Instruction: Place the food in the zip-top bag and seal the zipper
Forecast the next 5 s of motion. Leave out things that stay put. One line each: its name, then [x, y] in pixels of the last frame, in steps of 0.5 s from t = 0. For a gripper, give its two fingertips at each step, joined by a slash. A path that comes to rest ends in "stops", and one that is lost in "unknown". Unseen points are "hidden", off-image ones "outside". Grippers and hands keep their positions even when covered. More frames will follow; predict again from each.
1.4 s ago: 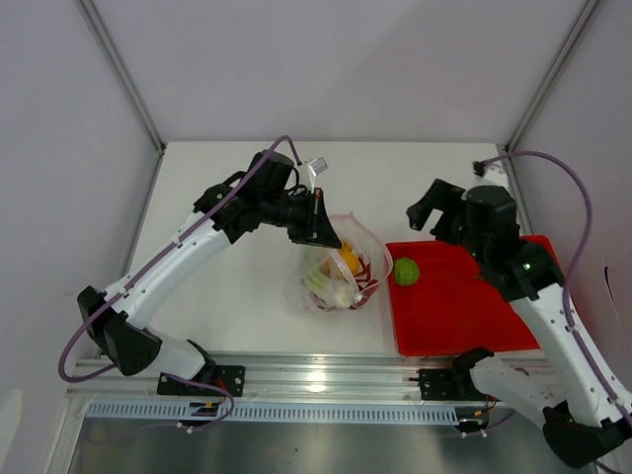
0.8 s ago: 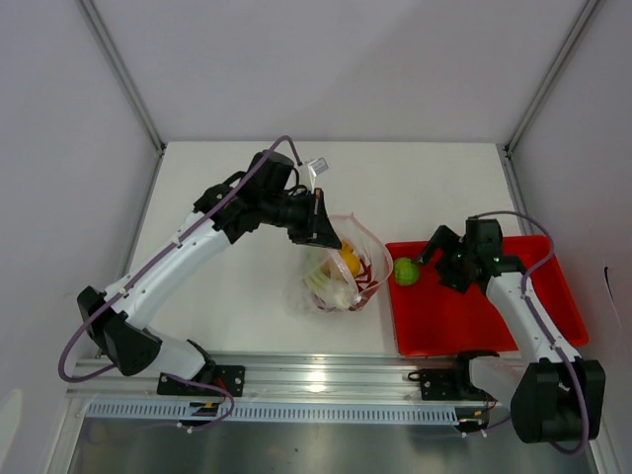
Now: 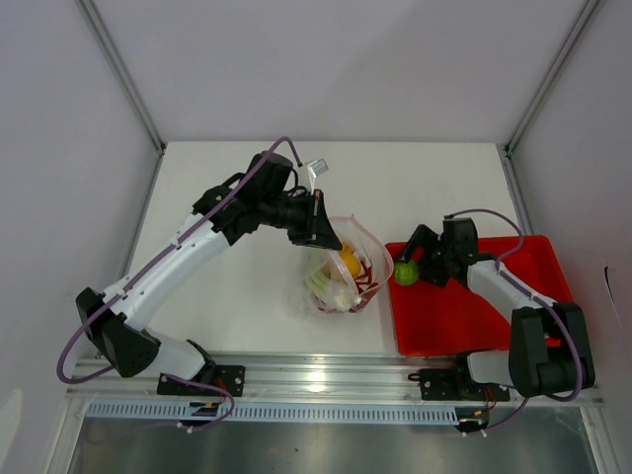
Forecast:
round green fruit: [406, 272] [412, 256] [419, 240] [396, 237] [364, 251] [361, 265] [360, 269] stops
robot's right gripper: [395, 259]/[419, 275] [394, 263]/[414, 276] [405, 252]/[426, 265] [387, 222]/[409, 226] [351, 247]/[376, 246] [348, 250]/[380, 249] [354, 238]/[388, 238] [443, 210]/[475, 230] [492, 255]/[512, 285] [504, 252]/[521, 282] [484, 253]/[503, 280]

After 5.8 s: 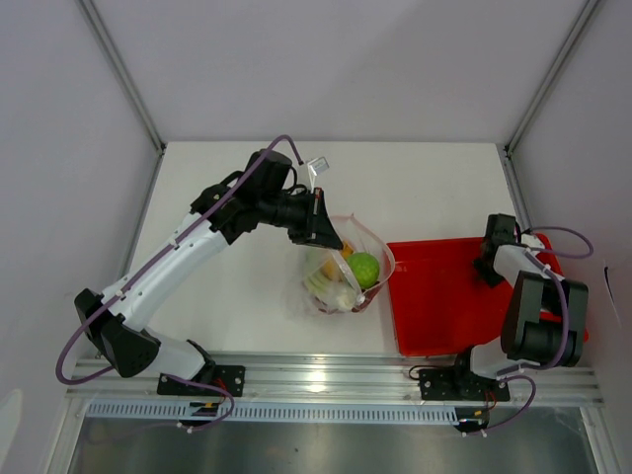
red chili pepper: hidden hidden [436, 223] [392, 229] [370, 255] [361, 258] [362, 255] [355, 261] [340, 249] [339, 253] [342, 249]
yellow-orange toy fruit: [337, 263] [337, 263] [337, 263] [336, 264] [337, 264] [330, 261] [329, 264] [329, 267] [323, 270] [327, 274] [329, 268]
robot's right gripper: [483, 272]/[490, 281] [473, 266]/[479, 273] [417, 238]/[424, 242] [393, 246]/[394, 248] [378, 279]/[377, 282] [368, 278]/[369, 281] [372, 274]/[373, 278] [362, 276]/[365, 281] [344, 256]/[348, 262] [336, 235]/[352, 252] [369, 247]/[382, 251]

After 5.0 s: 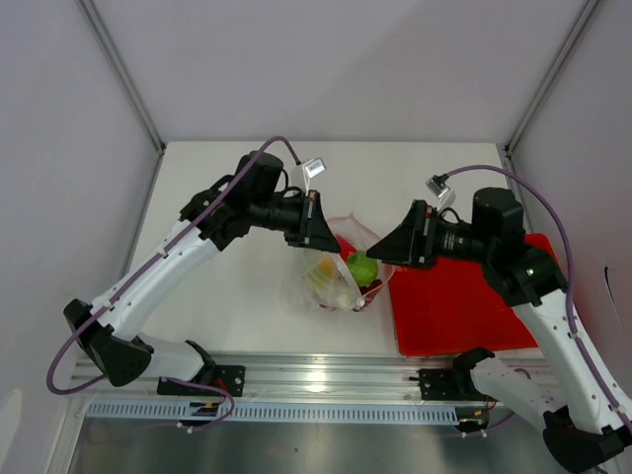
clear zip-top bag: [342, 267] [335, 272] [346, 267] [353, 262] [345, 275] [332, 273] [319, 274] [289, 282] [308, 260] [297, 272] [301, 260]
round green fruit: [361, 268] [359, 269] [361, 269] [353, 267] [336, 285] [317, 290] [307, 291] [277, 282] [301, 265] [288, 270] [290, 262]
red chili pepper: [343, 249] [341, 253] [343, 251] [341, 251] [337, 261] [336, 263] [323, 263] [283, 271] [305, 243] [287, 260] [295, 239]
yellow-orange toy fruit: [329, 268] [326, 272] [332, 272] [337, 275] [337, 269] [312, 280] [293, 288] [252, 292] [284, 273] [265, 283] [269, 271]
pale green celery stalk: [331, 288] [323, 293] [338, 295] [353, 299] [343, 309] [328, 308] [316, 309] [284, 310] [314, 288] [300, 299] [304, 285]
red toy lobster: [359, 289] [355, 294] [363, 291] [366, 279] [355, 284] [348, 285] [338, 282] [313, 288] [330, 258] [314, 276] [323, 262]
robot's left gripper: [341, 249]/[341, 249] [342, 248]/[342, 248] [341, 250]/[341, 250] [337, 262]/[337, 262] [330, 271]/[330, 271] [327, 272]/[327, 272] [311, 269]/[311, 269] [295, 254]/[295, 254] [298, 244]/[298, 244] [302, 238]/[302, 238] [302, 240]/[302, 240]
robot's right gripper: [367, 250]/[382, 257] [387, 251]/[405, 256] [376, 261]/[380, 262] [370, 229]/[370, 229] [353, 244]/[353, 244] [344, 246]/[344, 246] [330, 239]/[333, 239] [352, 239]/[376, 232] [340, 294]/[361, 282] [333, 269]/[352, 258] [340, 255]/[341, 254]

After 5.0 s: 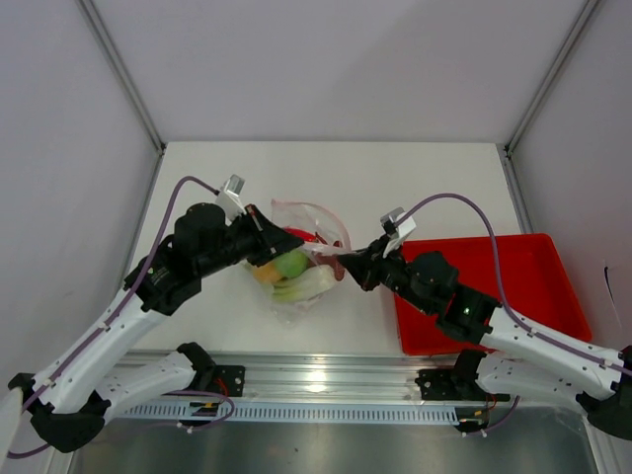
clear zip-top bag: [300, 260] [308, 268] [308, 277] [301, 287] [301, 292] [302, 292] [301, 292] [301, 294] [298, 296] [296, 301] [295, 301]
round green fruit: [289, 261] [295, 278] [296, 287] [294, 299] [298, 302] [301, 304] [301, 305] [301, 311] [301, 314] stops
red chili pepper: [295, 238] [293, 261] [292, 267] hidden hidden [286, 285] [286, 286] [282, 290] [280, 294] stops
yellow-orange toy fruit: [268, 270] [287, 296] [293, 301] [290, 302] [289, 301] [282, 295] [282, 296] [280, 301] [280, 308] [281, 313] [281, 313]
pale green celery stalk: [303, 284] [317, 297] [322, 299] [321, 305] [322, 305] [324, 305] [325, 304] [326, 307] [325, 311] stops
red toy lobster: [323, 262] [322, 268] [320, 274] [321, 282] [322, 283] [321, 282] [320, 282] [317, 285] [317, 287] [317, 292] [317, 292]
robot's left gripper: [302, 239]/[302, 239] [267, 236]/[292, 234] [297, 213]/[311, 252] [321, 243]/[327, 279] [319, 266]/[324, 289] [314, 266]/[314, 266] [315, 267]/[315, 267] [314, 269]/[314, 269] [305, 251]/[316, 275] [330, 241]/[340, 258] [335, 246]/[341, 257]
robot's right gripper: [340, 255]/[341, 255] [336, 248]/[337, 247] [326, 260]/[326, 260] [327, 272]/[327, 272] [330, 271]/[330, 270] [331, 273]/[334, 263] [342, 283]/[347, 270] [327, 273]/[329, 267] [324, 270]/[324, 270] [322, 276]/[322, 276] [322, 277]/[322, 277]

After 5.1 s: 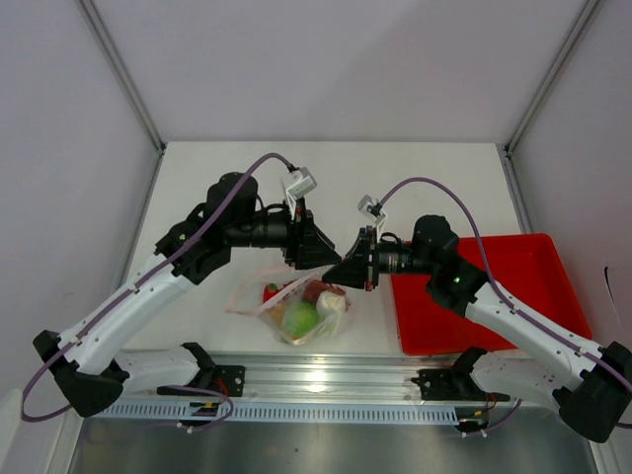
clear zip-top bag: [295, 301] [296, 301] [298, 301] [300, 302] [299, 305] [301, 306] [305, 305] [306, 306] [304, 307] [308, 300] [310, 295]
round green fruit: [300, 318] [300, 318] [302, 318] [305, 318] [306, 319] [307, 320] [312, 319] [313, 320] [310, 322] [311, 314] [313, 310]
red chili pepper: [278, 294] [278, 294] [279, 296] [280, 299] [281, 303] [283, 306] [287, 308] [288, 308] [287, 306] [292, 299] [293, 296]
yellow-orange toy fruit: [281, 313] [281, 313] [284, 313] [287, 315] [292, 321] [294, 325] [298, 328] [299, 330] [297, 331] [300, 325] [301, 323]
pale green celery stalk: [324, 314] [324, 314] [325, 314] [326, 314] [323, 314] [324, 313] [327, 310] [328, 312] [328, 316] [332, 311] [334, 306]
red toy lobster: [317, 292] [317, 292] [318, 292] [319, 291] [318, 291] [318, 290] [321, 289] [321, 290] [319, 294] [320, 284] [320, 278]
robot's left gripper: [335, 247]/[342, 258] [340, 257]/[342, 260] [340, 258]/[340, 258] [335, 258]/[335, 258] [333, 261]/[333, 261] [335, 262]/[335, 262] [332, 258]/[332, 258] [329, 258]/[329, 258] [333, 262]/[333, 262] [332, 252]/[332, 252] [322, 253]/[322, 253]
robot's right gripper: [322, 277]/[322, 277] [322, 276]/[322, 276] [325, 274]/[325, 274] [329, 269]/[329, 269] [326, 274]/[327, 273] [323, 277]/[323, 277] [331, 261]/[331, 261] [326, 268]/[327, 263] [325, 278]/[325, 278] [326, 257]/[326, 257] [328, 245]/[328, 245]

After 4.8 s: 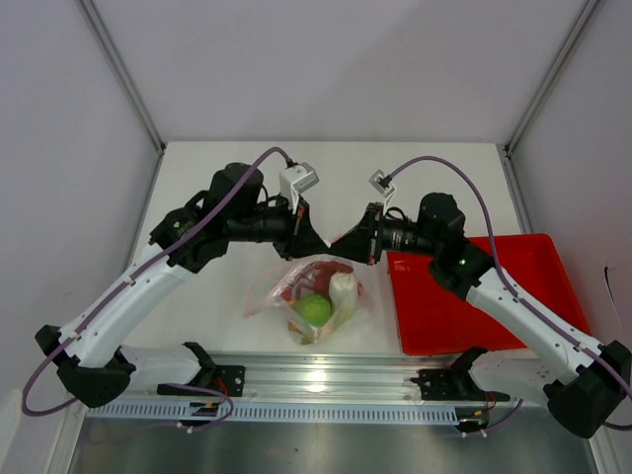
clear zip-top bag: [310, 296] [311, 293] [267, 318] [281, 319] [286, 323] [287, 312] [298, 292] [290, 279] [287, 249] [294, 220] [294, 217]
round green fruit: [313, 310] [314, 310] [272, 333] [285, 332] [290, 335] [290, 323] [299, 303] [285, 289] [284, 258] [293, 210] [278, 198]
red chili pepper: [293, 295] [293, 297] [246, 321] [258, 317] [263, 319] [262, 311] [265, 306] [264, 285] [265, 251] [274, 227] [274, 223]
yellow-orange toy fruit: [301, 322] [300, 323] [251, 358] [260, 350] [264, 350] [262, 340] [285, 324] [275, 315] [277, 286] [286, 230] [284, 225]
pale green celery stalk: [334, 307] [335, 304] [283, 328] [298, 330] [304, 335] [304, 320] [313, 304] [306, 298] [304, 273] [306, 233] [304, 227]
red toy lobster: [320, 278] [319, 277] [279, 295] [292, 298] [295, 304] [299, 290] [305, 272] [303, 261] [306, 233] [312, 212] [309, 208]
robot's left gripper: [327, 249]/[327, 249] [305, 264]/[305, 264] [269, 289]/[269, 289] [278, 291]/[278, 291] [285, 292]/[285, 292] [282, 283]/[282, 283] [263, 275]/[263, 275] [233, 269]/[240, 272] [203, 224]/[242, 235] [239, 268]/[267, 283] [252, 265]/[279, 280]
robot's right gripper: [327, 247]/[327, 247] [332, 241]/[332, 241] [335, 234]/[335, 234] [324, 254]/[326, 224] [305, 300]/[302, 278] [304, 270]/[304, 270] [326, 245]/[326, 245] [318, 243]/[318, 243] [311, 198]/[311, 198] [314, 171]/[326, 171] [344, 178]/[375, 179]

